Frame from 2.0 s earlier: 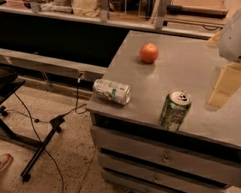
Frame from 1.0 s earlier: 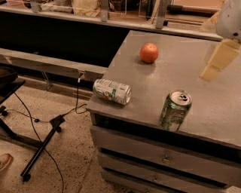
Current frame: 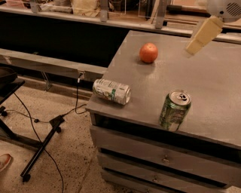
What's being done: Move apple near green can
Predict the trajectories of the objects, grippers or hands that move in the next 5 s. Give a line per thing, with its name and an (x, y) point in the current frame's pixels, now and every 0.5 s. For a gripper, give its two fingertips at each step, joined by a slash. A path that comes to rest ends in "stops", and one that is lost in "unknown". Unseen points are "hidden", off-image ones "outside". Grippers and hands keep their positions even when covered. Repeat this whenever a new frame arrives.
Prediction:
red apple: (149, 53) (149, 53) (149, 53) (149, 53) (149, 53) (149, 53) (149, 52) (151, 46) (157, 34) (188, 31) (200, 35)
robot gripper: (186, 55)/(196, 3) (168, 52)/(184, 9) (156, 46)/(180, 11) (153, 51)/(177, 21) (146, 59)/(167, 32) (141, 63)/(157, 40) (141, 58)/(150, 43) (143, 53)/(152, 38) (149, 43)/(159, 25) (178, 43)/(191, 21) (189, 47)/(204, 23)

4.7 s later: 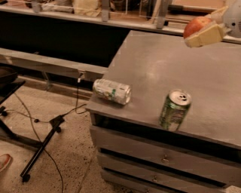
red apple: (198, 31) (201, 37) (205, 44) (213, 71) (221, 83) (226, 93) (233, 104) (235, 112) (225, 119) (213, 123) (204, 123)
robot gripper: (187, 43)/(202, 19) (190, 49)/(205, 25) (194, 55)/(208, 31) (203, 80)/(214, 59) (211, 93)/(222, 72) (217, 104)/(226, 80) (224, 117)/(233, 90) (226, 126)/(234, 96) (216, 135)/(222, 101) (204, 139)/(210, 105) (195, 138)/(201, 105)

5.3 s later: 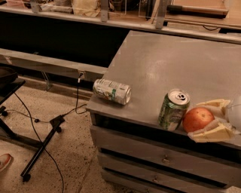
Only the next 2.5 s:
robot gripper: (190, 136)/(197, 104) (190, 136)/(197, 104) (189, 135)/(196, 104) (193, 136)/(198, 96) (197, 137)/(201, 88) (199, 137)/(202, 83)

